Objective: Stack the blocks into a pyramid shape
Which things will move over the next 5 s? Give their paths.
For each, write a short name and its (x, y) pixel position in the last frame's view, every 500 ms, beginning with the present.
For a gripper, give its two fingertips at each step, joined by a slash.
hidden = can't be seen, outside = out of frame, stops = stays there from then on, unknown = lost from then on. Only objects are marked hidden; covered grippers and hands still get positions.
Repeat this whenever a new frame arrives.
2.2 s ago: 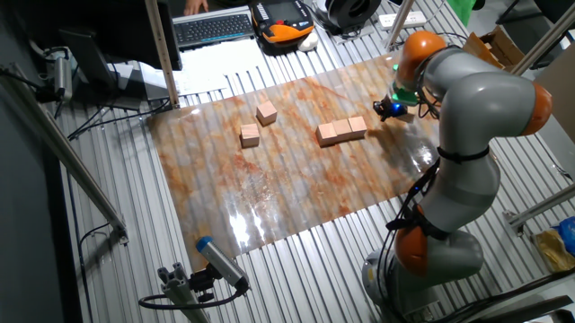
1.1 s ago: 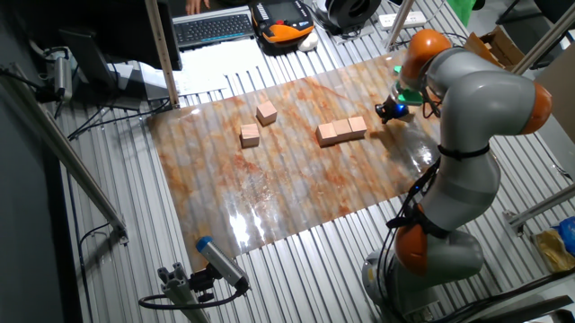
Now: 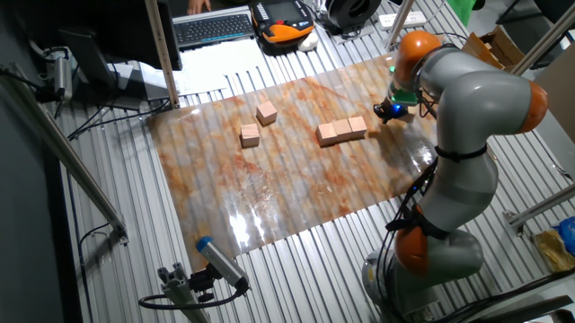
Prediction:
gripper: (382, 121)/(382, 121) (382, 121)/(382, 121) (382, 121)/(382, 121) (384, 119)/(384, 119) (391, 117)/(391, 117) (398, 113)/(398, 113) (397, 111)/(399, 111) (393, 108)/(405, 112) (398, 101)/(414, 108) stops

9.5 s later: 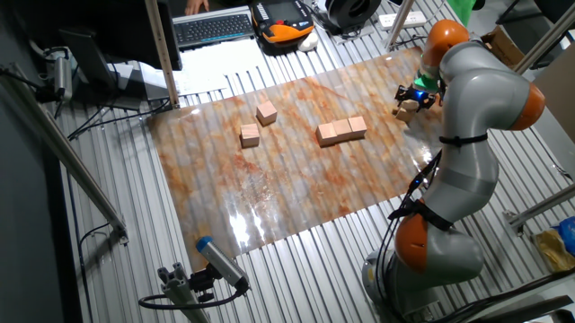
wooden cube block: (407, 110) (407, 110) (407, 110) (406, 110) (403, 110) (400, 110) (396, 112) (394, 112) stops
gripper: (397, 104)/(413, 109) (397, 104)/(413, 109) (399, 105)/(412, 109) (399, 104)/(413, 108) (400, 103)/(413, 107) (394, 103)/(407, 108) (388, 105)/(401, 111) (386, 106)/(400, 112) stops

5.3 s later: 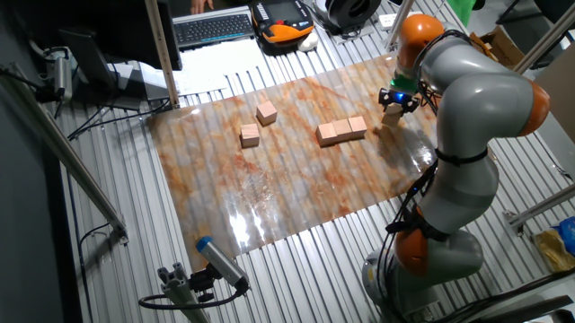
wooden cube block: (393, 115) (393, 115) (393, 115) (393, 115) (393, 115) (393, 115) (388, 116) (384, 116) (381, 115) (377, 114) (372, 114)
gripper: (384, 109)/(398, 114) (384, 110)/(398, 113) (383, 111)/(397, 112) (384, 112)/(397, 111) (384, 111)/(397, 112) (383, 111)/(397, 112) (380, 112)/(393, 113) (376, 112)/(389, 113) (374, 111)/(387, 111) (368, 110)/(381, 110) (363, 109)/(376, 109)

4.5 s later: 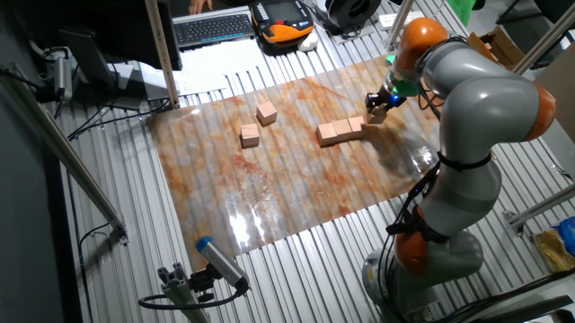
wooden cube block: (377, 114) (372, 114) (368, 113) (363, 113) (360, 114) (357, 116) (355, 117) (353, 118) stops
gripper: (368, 110)/(381, 110) (363, 109)/(377, 109) (360, 110)/(373, 109) (356, 109)/(369, 108) (352, 111)/(366, 109) (349, 113)/(362, 111) (347, 113)/(361, 111) (346, 114)/(359, 112) stops

